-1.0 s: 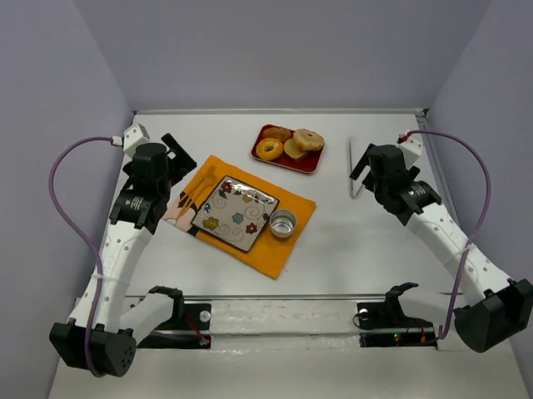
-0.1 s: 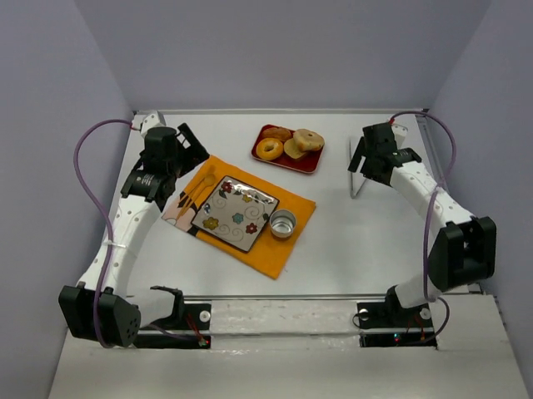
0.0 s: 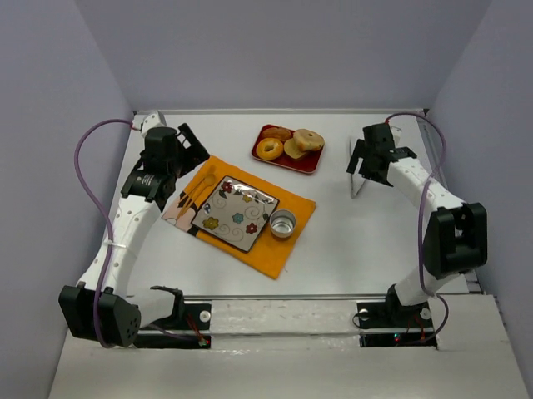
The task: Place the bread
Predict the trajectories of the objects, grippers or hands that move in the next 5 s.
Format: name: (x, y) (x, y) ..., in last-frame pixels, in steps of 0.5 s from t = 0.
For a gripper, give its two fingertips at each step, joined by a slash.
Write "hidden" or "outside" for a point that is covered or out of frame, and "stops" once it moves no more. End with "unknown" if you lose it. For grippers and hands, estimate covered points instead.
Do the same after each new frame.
metal tongs: (359, 167) (362, 169) (365, 169) (367, 167) (372, 156) (365, 146) (333, 138) (325, 143) stops
robot's right gripper: (355, 171)/(382, 180) (344, 174)/(368, 178) (351, 167)/(376, 171) (350, 170)/(374, 175) (366, 166)/(376, 168) (358, 140)/(368, 142) (328, 142)/(336, 137) (319, 150)/(329, 142) (316, 152)/(327, 143) (322, 151)/(334, 142) (323, 149)/(326, 147)

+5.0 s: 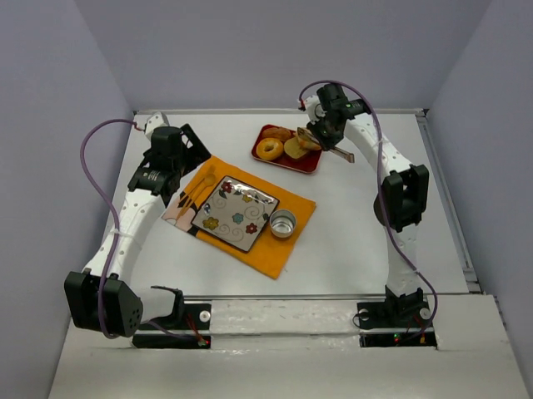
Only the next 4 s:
metal tongs: (325, 145) (316, 138) (276, 146) (257, 211) (252, 213) (248, 214) (289, 203) (340, 190) (353, 196)
pale round bagel: (309, 140) (296, 131) (246, 137) (230, 212) (228, 215) stops
robot's left gripper: (181, 164)/(205, 149) (181, 162)/(205, 147) (178, 164)/(202, 148) (170, 168)/(194, 150) (170, 168)/(194, 151) (170, 169)/(194, 152) (170, 169)/(194, 151) (174, 168)/(198, 150) (177, 168)/(201, 151)
robot's right gripper: (323, 149)/(326, 147) (313, 141)/(316, 139) (274, 151)/(277, 148) (257, 214)/(259, 211) (252, 222)/(255, 216) (249, 223)/(254, 215) (254, 198)/(260, 192) (346, 175)/(354, 176) (341, 188)/(366, 194)

